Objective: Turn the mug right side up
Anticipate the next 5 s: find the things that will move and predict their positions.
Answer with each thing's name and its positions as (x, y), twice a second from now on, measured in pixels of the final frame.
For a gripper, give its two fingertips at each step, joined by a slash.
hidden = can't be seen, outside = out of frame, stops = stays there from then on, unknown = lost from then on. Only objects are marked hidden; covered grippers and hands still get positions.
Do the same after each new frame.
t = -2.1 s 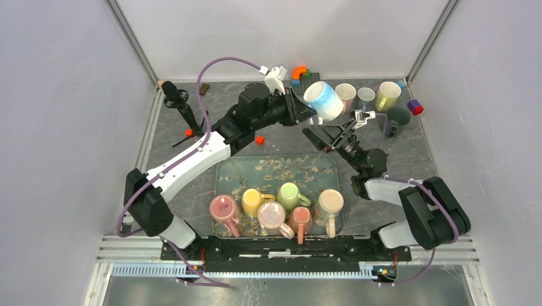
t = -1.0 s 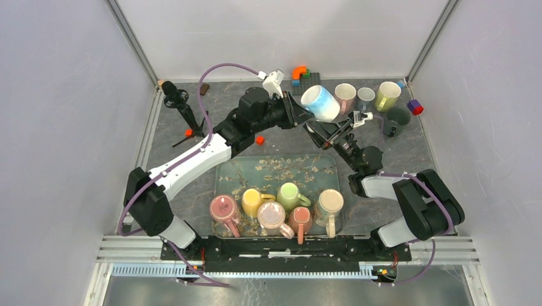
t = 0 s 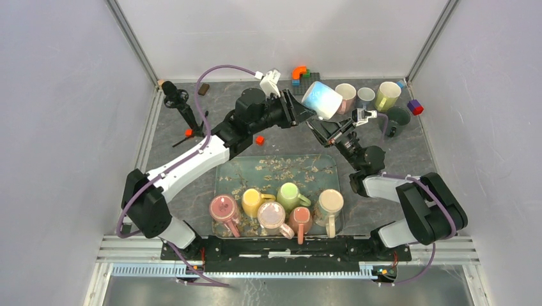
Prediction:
blue and white mug: (322, 101) (322, 101) (320, 106) (336, 111) (352, 118) (358, 122) (358, 125) (358, 119) stops
robot's left gripper: (309, 114)/(316, 113) (301, 114)/(317, 113) (290, 122)/(307, 123) (287, 135)/(304, 138) (281, 145)/(299, 150) (279, 149)/(297, 155) stops
robot's right gripper: (308, 119)/(307, 120) (310, 120)/(310, 120) (307, 128)/(308, 128) (330, 130)/(332, 131) (347, 137)/(351, 138) (358, 142)/(362, 142) (359, 143)/(362, 143) (359, 134)/(362, 134) (358, 135)/(362, 136) (357, 130)/(363, 130) (354, 129)/(369, 130)

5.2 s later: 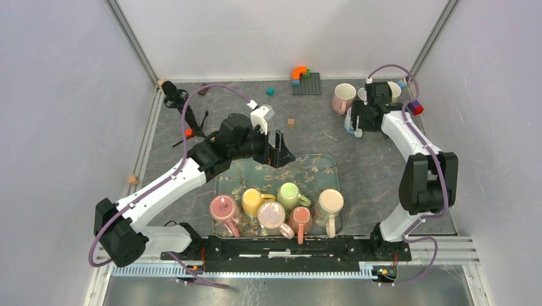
tall cream patterned mug: (329, 208) (329, 208) (329, 208) (329, 208) (329, 208) (328, 207) (327, 198) (326, 183) stops
robot's left gripper: (276, 151)/(294, 158) (279, 155)/(297, 163) (271, 154)/(290, 160) (264, 152)/(284, 157) stops
robot's right gripper: (355, 129)/(374, 130) (338, 138)/(363, 136) (317, 166)/(341, 158) (319, 194)/(343, 183) (327, 212)/(351, 200) (325, 219)/(349, 209) (317, 200)/(341, 192) (313, 181)/(335, 172) (316, 171)/(341, 164) (321, 185)/(346, 182) (311, 193)/(333, 194)

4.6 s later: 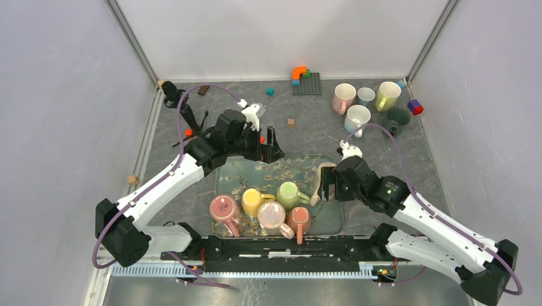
tall cream patterned mug: (326, 180) (326, 180) (325, 175) (325, 174) (325, 174) (322, 167) (315, 148) (303, 118) (294, 102) (288, 99) (287, 100)
robot's left gripper: (264, 150)/(283, 155) (263, 151)/(283, 155) (263, 151)/(282, 156) (262, 153)/(282, 157) (262, 154)/(281, 158) (262, 153)/(281, 157) (262, 149)/(280, 149) (272, 147)/(285, 143) (281, 138)/(288, 130) (285, 128)/(287, 121) (285, 124)/(286, 119)
robot's right gripper: (319, 192)/(343, 190) (310, 191)/(332, 193) (321, 187)/(330, 188) (324, 189)/(332, 188) (326, 186)/(330, 186) (325, 183)/(329, 182) (316, 161)/(320, 160) (302, 132)/(305, 133) (292, 116)/(294, 117) (287, 112)/(288, 114) (287, 114)/(287, 115)

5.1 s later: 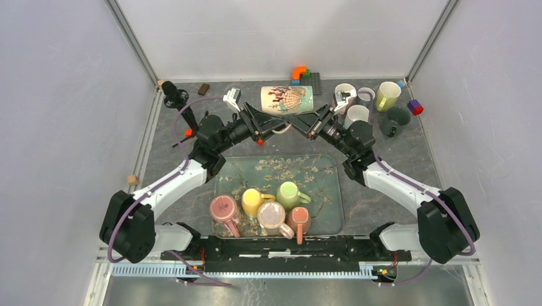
robot's left gripper: (285, 123)/(286, 119) (285, 123)/(286, 121) (285, 123)/(286, 121) (284, 124)/(285, 122) (284, 128)/(286, 125) (286, 130)/(287, 128) (285, 129)/(287, 128) (284, 128)/(286, 127) (283, 130)/(285, 129) (280, 129)/(283, 128) (274, 117)/(278, 117)
robot's right gripper: (286, 117)/(286, 118) (286, 116)/(286, 118) (286, 117)/(286, 118) (285, 117)/(285, 118) (283, 117)/(283, 118) (282, 117)/(282, 118) (281, 117)/(281, 118) (279, 120)/(281, 121) (280, 122)/(286, 125) (289, 129)/(303, 130) (306, 133)/(325, 133)

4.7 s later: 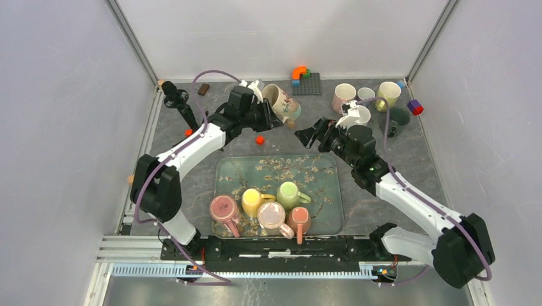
tall cream patterned mug: (281, 104) (278, 108) (275, 112) (272, 116) (272, 118) stops
light green mug: (289, 195) (289, 195) (289, 195) (289, 195) (289, 195) (289, 195) (289, 195) (289, 195) (289, 195) (288, 195) (293, 185)
robot's left gripper: (279, 125)/(282, 124) (270, 116)/(274, 116) (269, 111)/(273, 111) (268, 118)/(272, 118) (271, 126)/(274, 127) (269, 137)/(274, 137) (265, 140)/(277, 140) (261, 141)/(278, 142) (258, 138)/(277, 139) (254, 134)/(274, 135) (251, 134)/(271, 134)
robot's right gripper: (296, 132)/(313, 133) (309, 136)/(329, 135) (311, 145)/(331, 143) (310, 154)/(329, 151) (309, 157)/(328, 154) (306, 172)/(325, 165) (302, 186)/(320, 174) (301, 195)/(317, 180) (300, 196)/(312, 180) (297, 201)/(305, 188) (300, 190)/(303, 188)

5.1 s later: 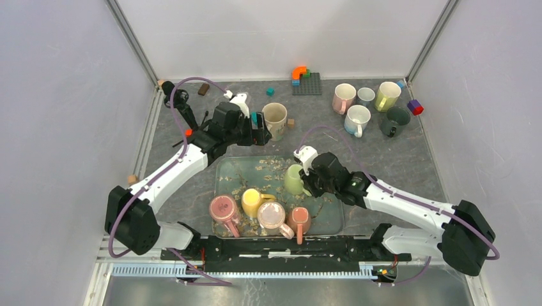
light green mug: (296, 180) (301, 177) (300, 176) (298, 174) (297, 171) (298, 157) (298, 129) (291, 110) (285, 100) (282, 98) (280, 97)
robot's left gripper: (250, 135)/(271, 136) (253, 137)/(273, 138) (255, 138)/(274, 138) (256, 138)/(275, 138) (257, 138)/(276, 137) (260, 137)/(278, 136) (267, 139)/(280, 135) (276, 137)/(282, 131) (283, 125)/(283, 120) (283, 119)/(281, 116) (281, 119)/(280, 117)
robot's right gripper: (304, 186)/(307, 184) (306, 184)/(313, 179) (301, 181)/(309, 176) (302, 185)/(308, 181) (303, 182)/(304, 182) (303, 168)/(304, 168) (299, 139)/(300, 139) (291, 122)/(292, 121) (286, 116)/(287, 115) (283, 114)/(284, 114) (283, 113)/(283, 113)

